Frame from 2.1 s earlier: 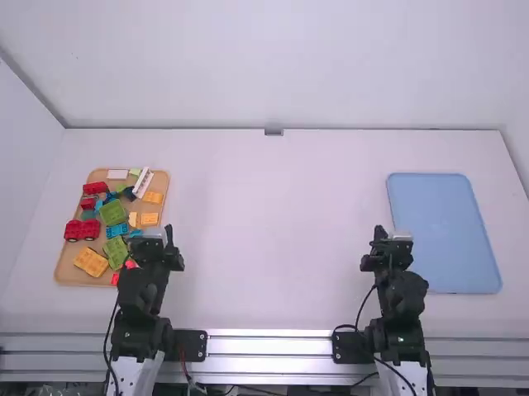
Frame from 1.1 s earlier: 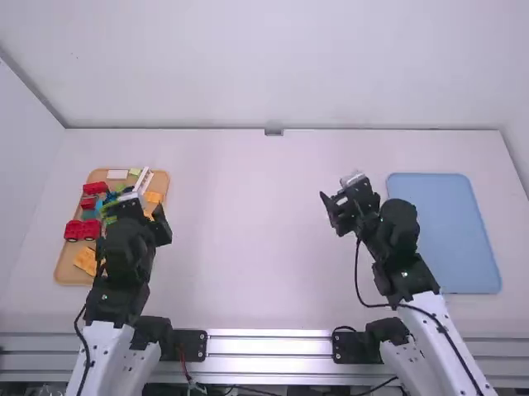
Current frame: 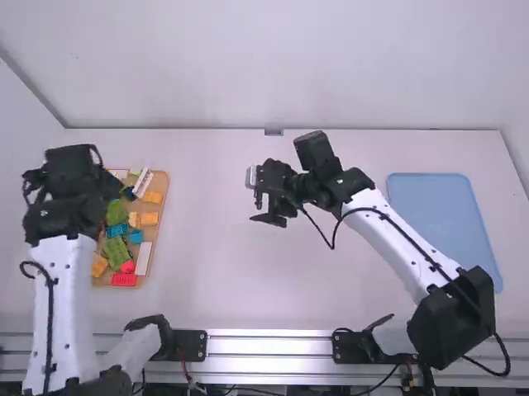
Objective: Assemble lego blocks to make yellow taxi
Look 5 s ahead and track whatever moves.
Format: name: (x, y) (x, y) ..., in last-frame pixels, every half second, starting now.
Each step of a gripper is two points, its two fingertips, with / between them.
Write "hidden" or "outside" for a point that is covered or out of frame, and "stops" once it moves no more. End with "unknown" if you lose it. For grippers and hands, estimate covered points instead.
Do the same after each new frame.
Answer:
yellow wheeled car base: (91, 262) (91, 262) (91, 262) (91, 262) (91, 262) (91, 262) (91, 262) (91, 262) (93, 262) (89, 225) (212, 191)
robot's left gripper: (68, 214)/(100, 181) (47, 240)/(76, 206) (59, 250)/(90, 222) (61, 263)/(88, 234) (75, 275)/(98, 249) (78, 279)/(97, 252) (82, 279)/(98, 252) (86, 280)/(105, 257) (91, 276)/(106, 260) (89, 243)/(107, 229) (206, 205)/(221, 217)
robot's right gripper: (252, 216)/(253, 177) (254, 200)/(259, 162) (257, 192)/(264, 154) (258, 191)/(265, 152) (254, 190)/(261, 152) (255, 192)/(261, 154) (255, 193)/(262, 154) (255, 193)/(262, 154) (255, 193)/(262, 154) (260, 190)/(268, 152) (279, 193)/(289, 154)

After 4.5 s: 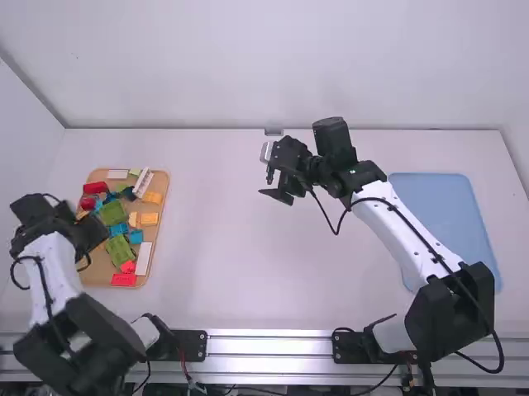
yellow wheeled car base: (89, 225) (212, 191) (264, 228) (263, 237) stops
robot's left gripper: (89, 243)/(107, 229) (206, 205)/(221, 217) (255, 221)/(258, 239) (255, 231)/(255, 249) (255, 212)/(260, 242) (215, 174)/(240, 195) (128, 197)/(163, 186) (81, 236)/(108, 208) (89, 219)/(120, 196) (119, 207)/(138, 202) (117, 213)/(133, 209)
robot's right gripper: (260, 190)/(268, 152) (279, 193)/(289, 154) (294, 191)/(304, 153) (295, 191)/(305, 152) (277, 184)/(286, 146) (259, 178)/(268, 138) (246, 186)/(253, 148) (248, 185)/(257, 147) (249, 183)/(259, 146) stops

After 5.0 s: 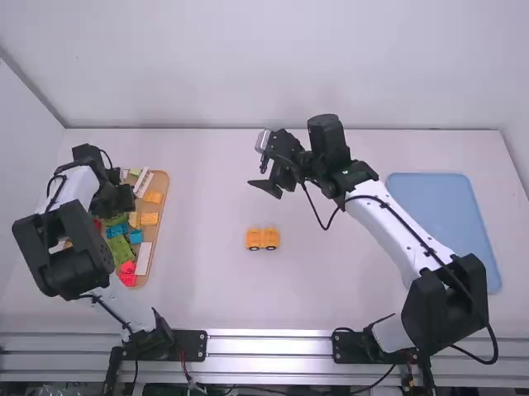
robot's left gripper: (117, 213)/(133, 209) (123, 222)/(137, 218) (125, 219)/(136, 217) (128, 223)/(139, 221) (129, 222)/(140, 220) (133, 225)/(140, 223) (123, 215)/(130, 214) (192, 178)/(198, 181) (243, 179)/(248, 184) (260, 180)/(265, 186) (259, 181)/(264, 186)
robot's right gripper: (249, 181)/(260, 144) (249, 182)/(260, 145) (249, 181)/(261, 144) (249, 180)/(261, 144) (249, 179)/(261, 143) (249, 179)/(261, 142) (251, 175)/(265, 140) (262, 174)/(276, 148) (263, 182)/(267, 161) (262, 181)/(267, 167) (260, 183)/(264, 176)

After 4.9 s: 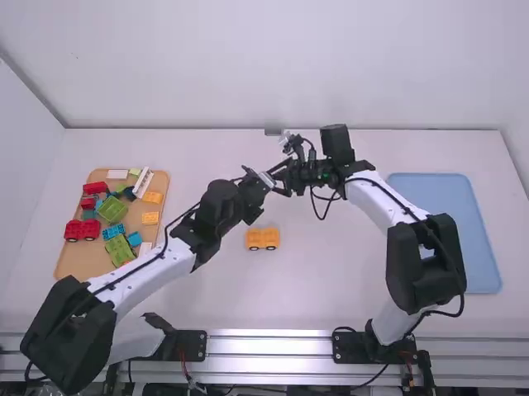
small yellow curved brick: hidden hidden hidden (272, 197) (267, 201) (260, 207) (247, 220) (231, 237) (224, 244) stops
robot's left gripper: (260, 181)/(265, 186) (261, 179)/(266, 184) (253, 178)/(279, 202) (258, 180)/(268, 211) (266, 196)/(268, 216) (265, 201)/(267, 208) (231, 218)/(235, 225) (221, 233)/(222, 241) (226, 227)/(226, 256) (219, 222)/(224, 250) (224, 234)/(227, 252)
robot's right gripper: (261, 183)/(266, 175) (261, 181)/(265, 176) (264, 180)/(267, 175) (271, 197)/(271, 189) (266, 202)/(265, 192) (264, 206)/(261, 188) (278, 187)/(284, 157) (283, 192)/(291, 164) (283, 189)/(291, 160) stops

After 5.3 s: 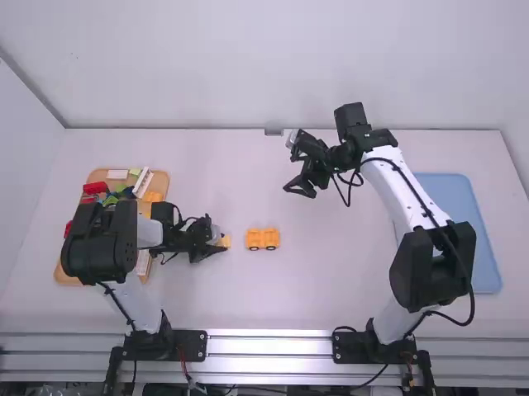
small yellow curved brick: (223, 242) (230, 235) (243, 231) (252, 235) stops
robot's left gripper: (225, 237)/(226, 248) (227, 235)/(228, 244) (247, 229)/(246, 239) (254, 229)/(253, 239) (255, 229)/(255, 238) (255, 232)/(255, 242) (255, 233)/(255, 242) (256, 233)/(256, 242) (258, 233)/(258, 241) (253, 232)/(254, 241) (254, 232)/(254, 244)
robot's right gripper: (285, 187)/(294, 158) (300, 198)/(303, 166) (277, 239)/(279, 205) (267, 250)/(270, 220) (264, 252)/(263, 224) (264, 245)/(264, 229) stops

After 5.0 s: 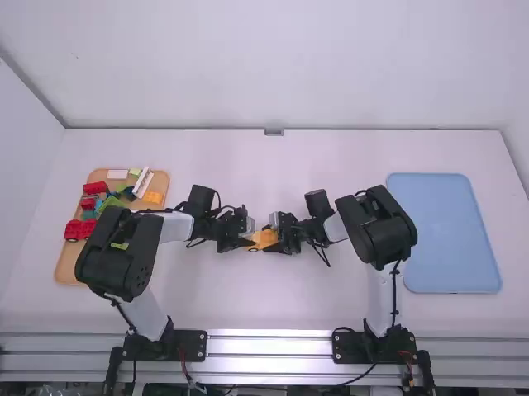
yellow wheeled car base: (263, 240) (263, 240) (263, 240) (263, 240) (263, 240) (263, 239) (266, 238) (277, 237) stops
small yellow curved brick: (253, 238) (253, 238) (253, 238) (253, 238) (253, 237) (253, 236) (256, 235) (268, 233) stops
robot's left gripper: (254, 232)/(254, 244) (254, 233)/(254, 241) (255, 228)/(255, 246) (255, 230)/(255, 232) (256, 238)/(256, 238) (255, 236)/(255, 236) (234, 183)/(250, 215) (182, 175)/(218, 189) (101, 195)/(139, 182) (104, 196)/(137, 181) (102, 206)/(132, 183)
robot's right gripper: (264, 247)/(264, 230) (264, 247)/(264, 230) (264, 247)/(264, 230) (264, 247)/(264, 230) (264, 247)/(264, 230) (265, 246)/(264, 229) (266, 246)/(265, 228) (288, 250)/(293, 221) (293, 203)/(308, 169) (262, 182)/(275, 146) (244, 179)/(253, 143)

